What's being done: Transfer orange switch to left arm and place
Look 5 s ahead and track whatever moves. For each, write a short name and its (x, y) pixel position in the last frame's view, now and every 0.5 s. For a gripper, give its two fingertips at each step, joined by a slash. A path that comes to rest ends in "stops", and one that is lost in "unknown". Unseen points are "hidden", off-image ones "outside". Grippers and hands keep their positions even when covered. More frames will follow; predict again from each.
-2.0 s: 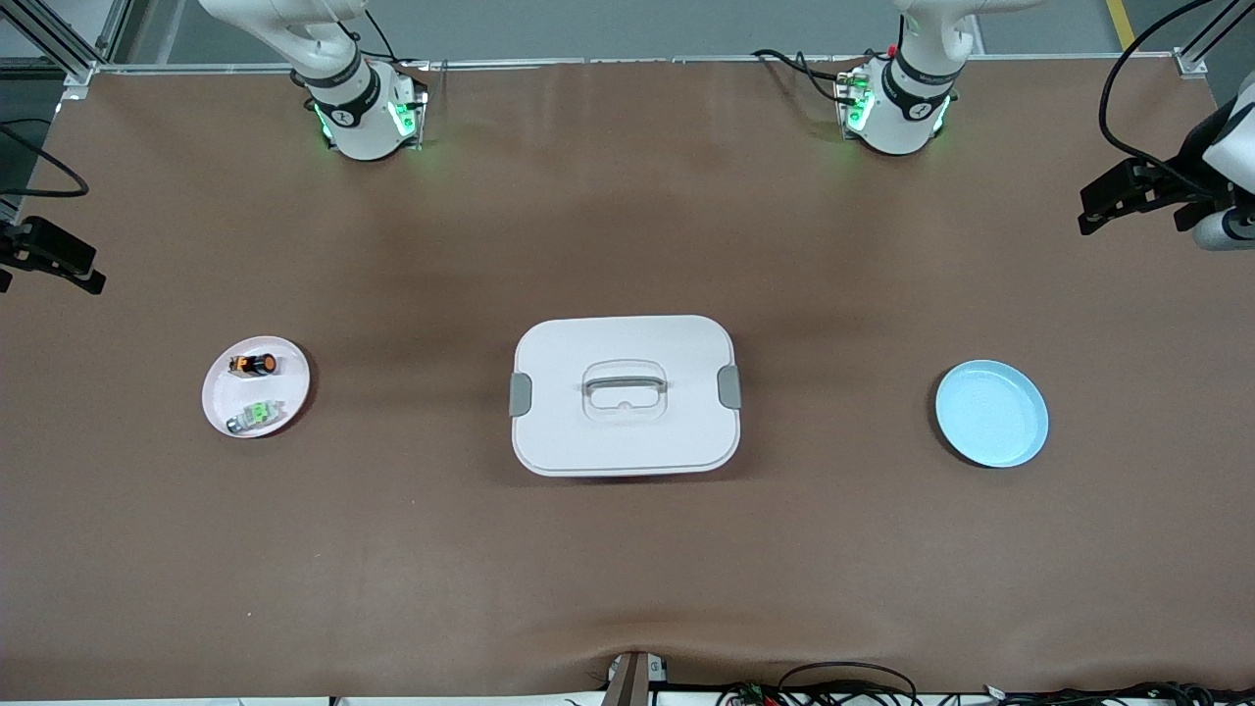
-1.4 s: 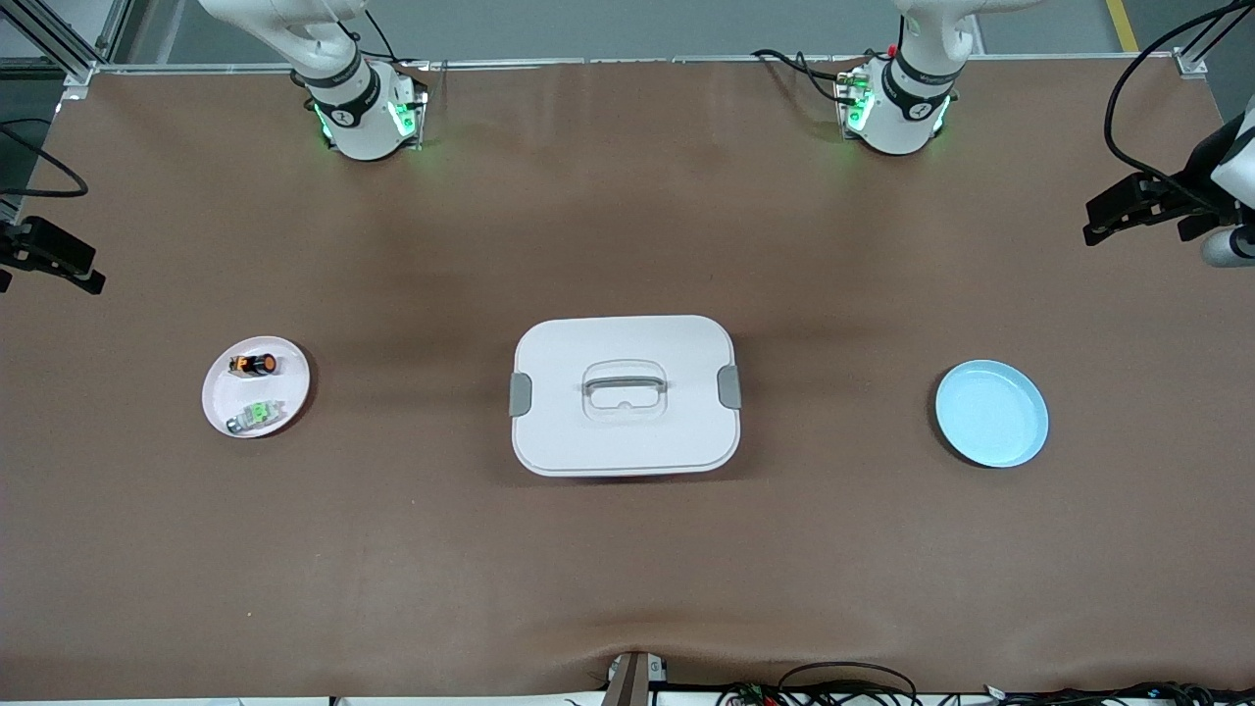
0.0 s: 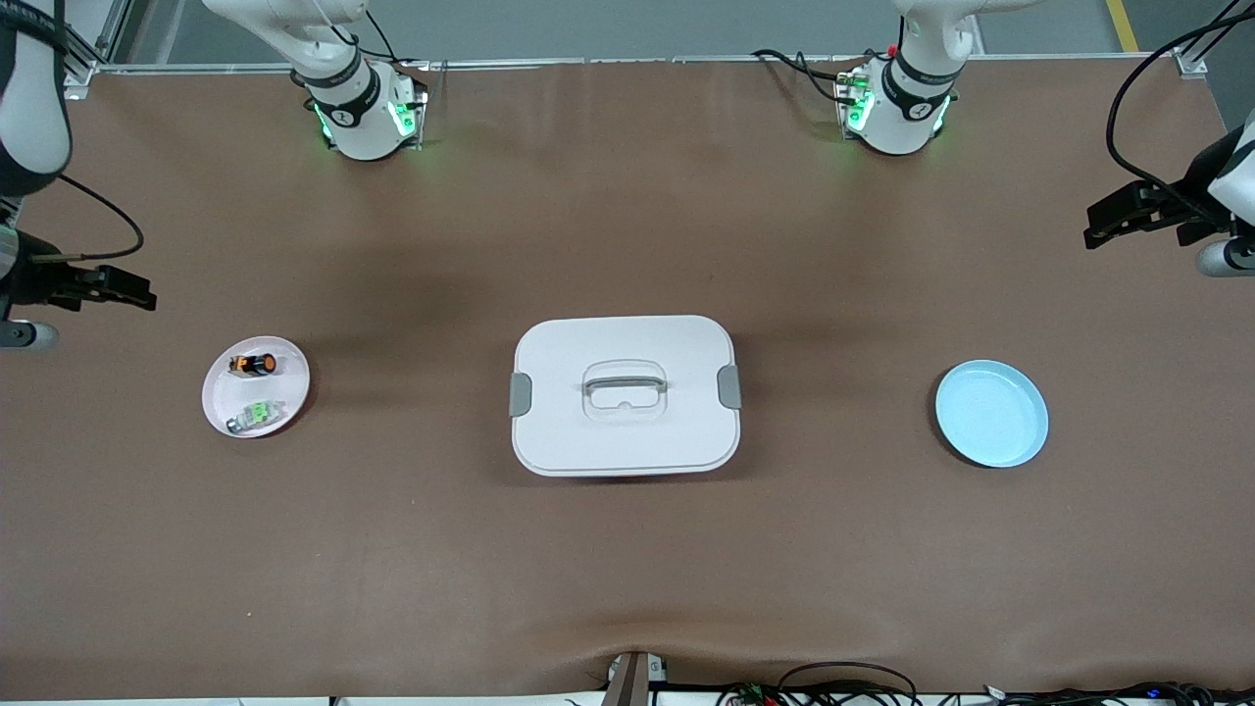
robot's left gripper: (1090, 242)/(1176, 239) (1087, 243)/(1172, 241) (1085, 244)/(1169, 242) (1083, 246)/(1166, 244) (1081, 248)/(1164, 245) (1073, 251)/(1155, 248) (1070, 252)/(1152, 249) (1070, 252)/(1152, 250) (1064, 270)/(1143, 268) (1056, 282)/(1133, 282) (1054, 285)/(1131, 284)
robot's right gripper: (80, 302)/(149, 302) (136, 318)/(196, 318) (172, 328)/(227, 326) (196, 351)/(247, 346) (208, 357)/(258, 353) (216, 362)/(266, 357) (221, 366)/(270, 362) stops

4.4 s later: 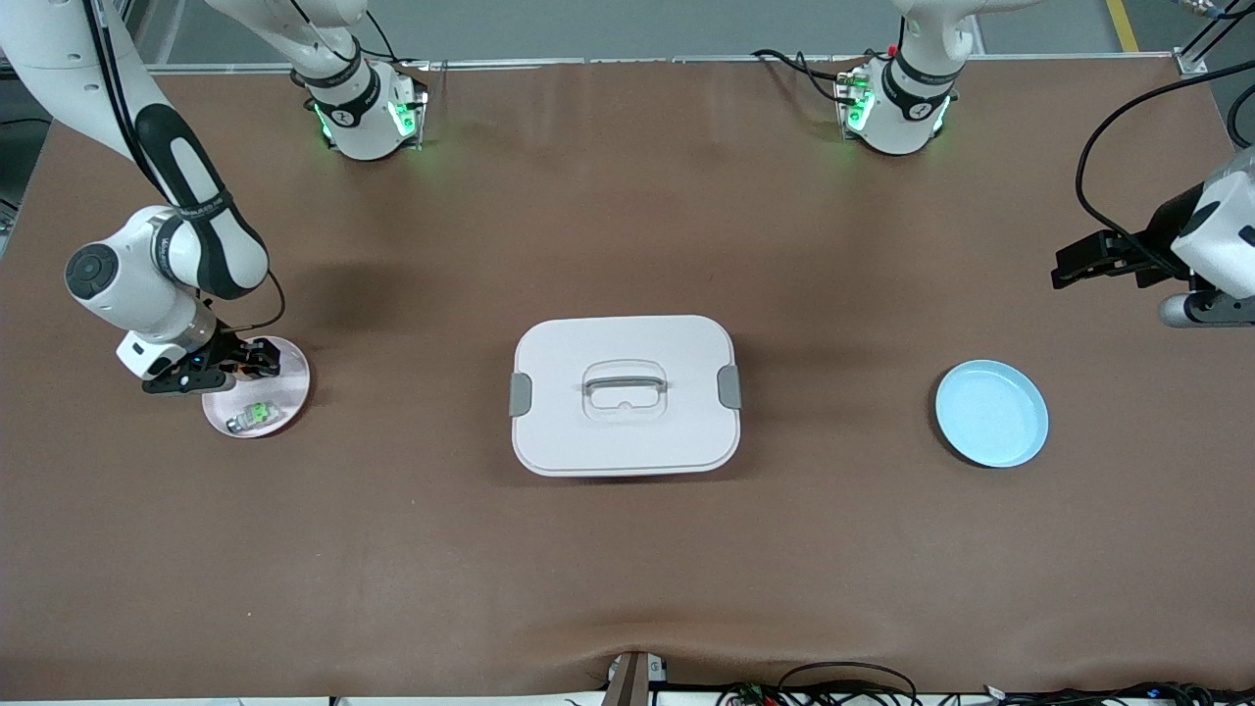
orange and black switch: (253, 365) (251, 359) (256, 333) (298, 298) (384, 257) (563, 211) (673, 225) (723, 236) (748, 242) stops
robot's left gripper: (1057, 282)/(1135, 281) (1054, 285)/(1131, 284) (1051, 286)/(1127, 285) (1051, 286)/(1127, 285) (1048, 286)/(1124, 286) (980, 296)/(1039, 293) (882, 316)/(936, 306) (843, 285)/(896, 279) (811, 233)/(864, 235) (789, 220)/(840, 235) (777, 224)/(824, 239)
robot's right gripper: (234, 374)/(272, 370) (231, 371)/(269, 367) (233, 348)/(271, 343) (272, 304)/(312, 305) (343, 254)/(386, 266) (546, 187)/(583, 213) (666, 202)/(692, 237) (723, 220)/(738, 262) (763, 224)/(773, 266) stops

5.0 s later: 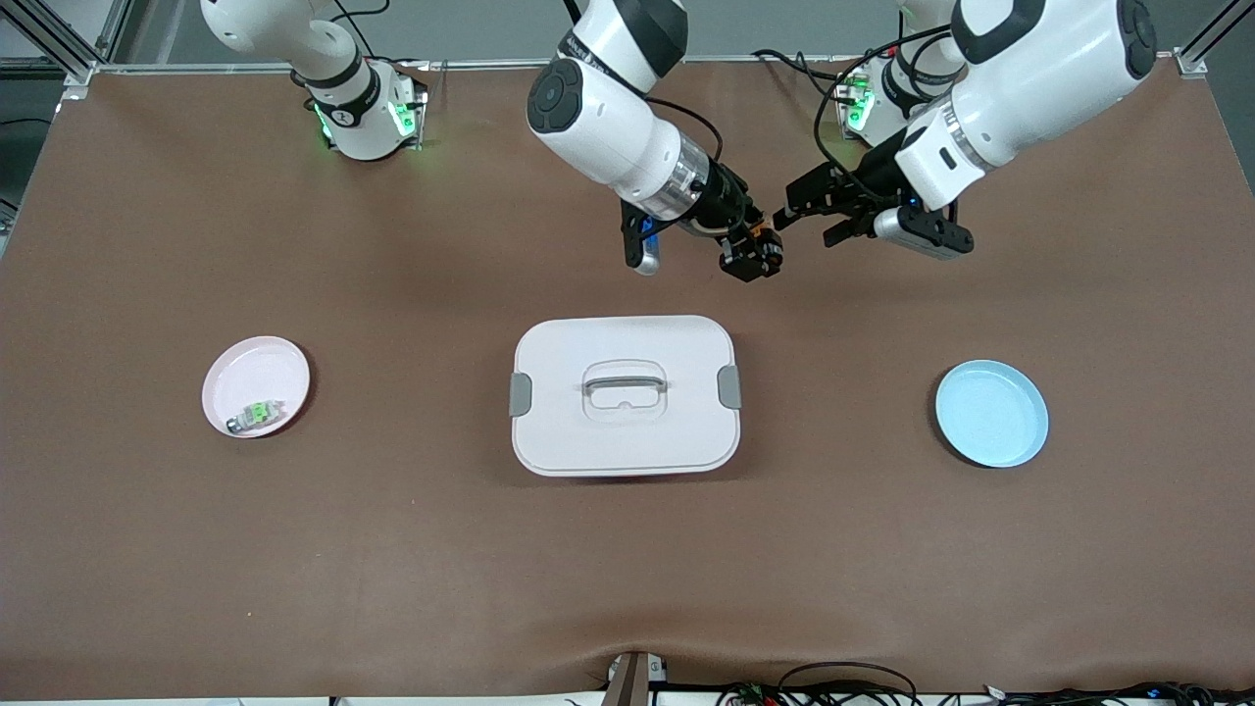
orange and black switch: (755, 247) (755, 247) (755, 248) (779, 260) (836, 286) (892, 312) (956, 342) (1029, 378) hidden hidden hidden
robot's left gripper: (776, 224)/(823, 240) (762, 239)/(802, 254) (744, 250)/(781, 264) (745, 258)/(766, 267) (749, 260)/(770, 270) (864, 313)/(885, 321) (950, 349)/(974, 358) (1024, 378)/(1048, 393) (1036, 403)/(1053, 424) (1003, 405)/(1013, 427) (987, 399)/(994, 420)
robot's right gripper: (764, 227)/(773, 270) (764, 227)/(773, 270) (763, 230)/(772, 273) (761, 231)/(770, 274) (764, 233)/(773, 276) (762, 225)/(773, 281) (744, 210)/(760, 267) (625, 179)/(661, 232) (484, 177)/(540, 212) (351, 191)/(418, 207) (231, 202)/(302, 206)

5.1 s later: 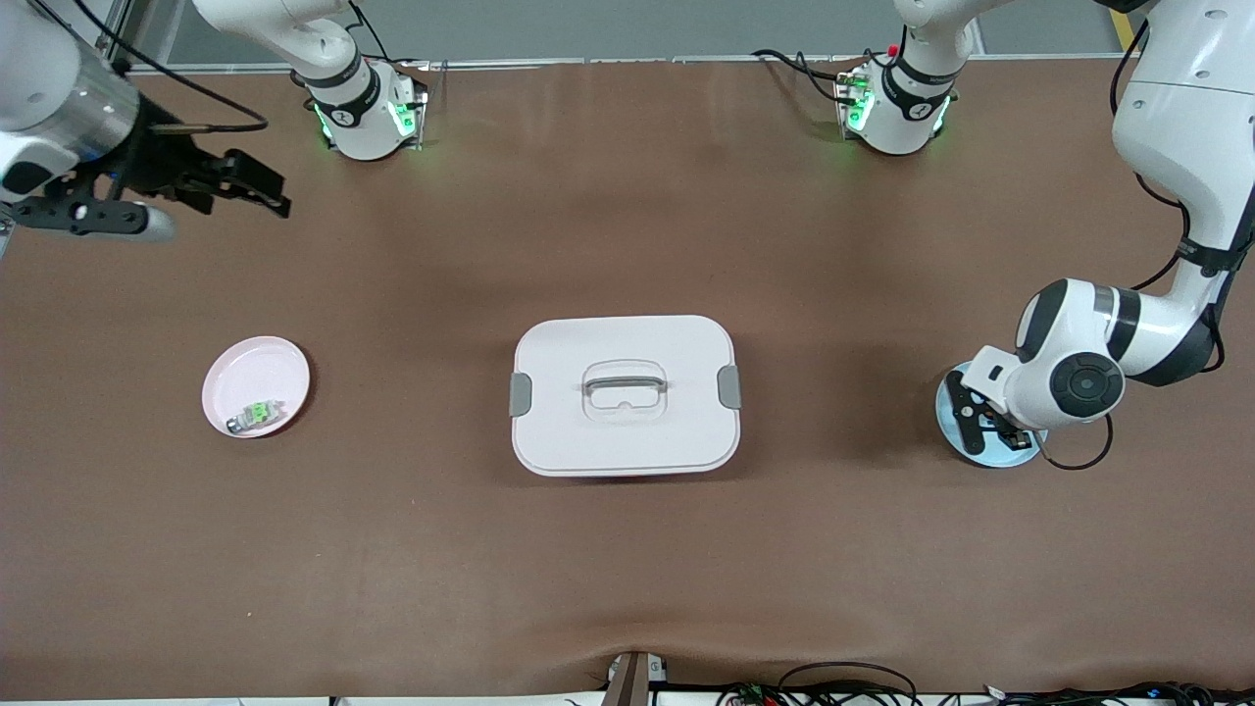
robot's left gripper: (988, 399)/(994, 420) (985, 396)/(989, 417) (989, 393)/(992, 414) (995, 392)/(999, 430) (998, 386)/(1025, 441) (1012, 401)/(1067, 449) (989, 407)/(1057, 428) (993, 392)/(1063, 395) (1028, 393)/(1099, 392) (1063, 375)/(1141, 371) (1101, 327)/(1185, 319)
robot's right gripper: (215, 206)/(286, 209) (123, 220)/(193, 224) (72, 220)/(146, 227) (45, 217)/(121, 225) (47, 222)/(123, 231) (33, 226)/(109, 236) (38, 227)/(114, 236) (51, 230)/(127, 238) (44, 229)/(121, 237) stops

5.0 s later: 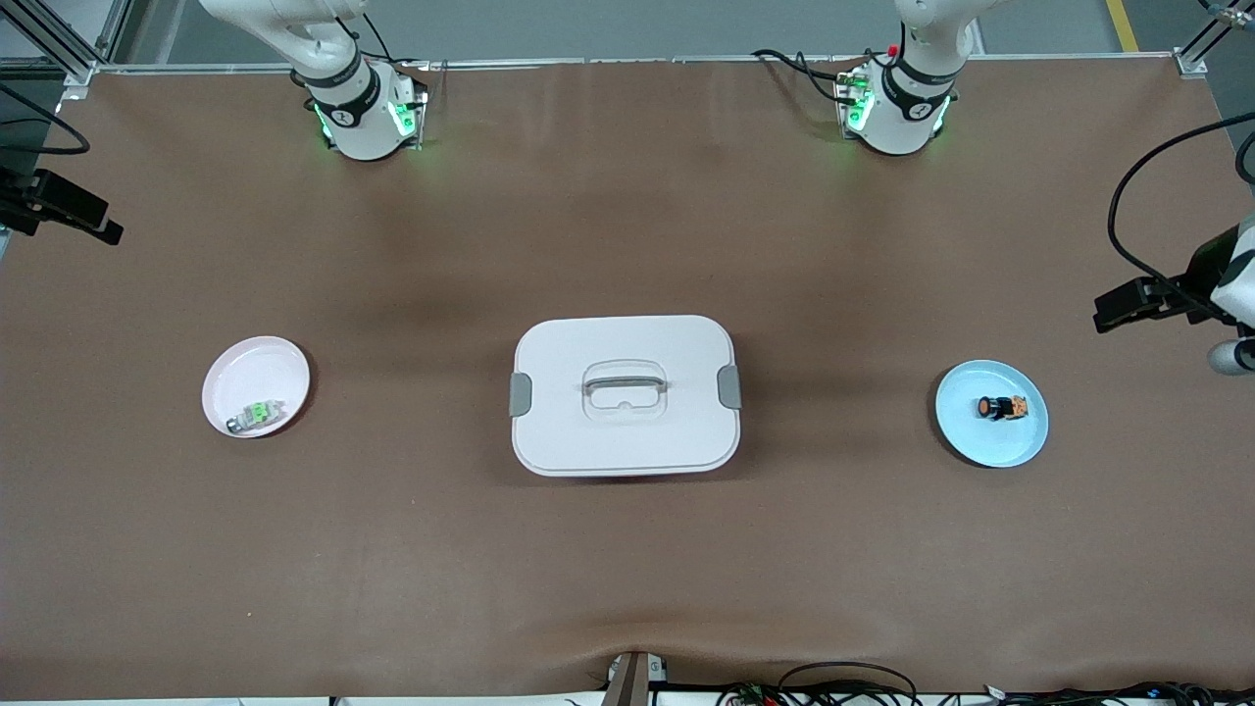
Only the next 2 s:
robot's left gripper: (1101, 326)/(1185, 318) (1102, 273)/(1184, 261) (1081, 217)/(1161, 209) (1082, 187)/(1165, 186) (1083, 168)/(1168, 168)

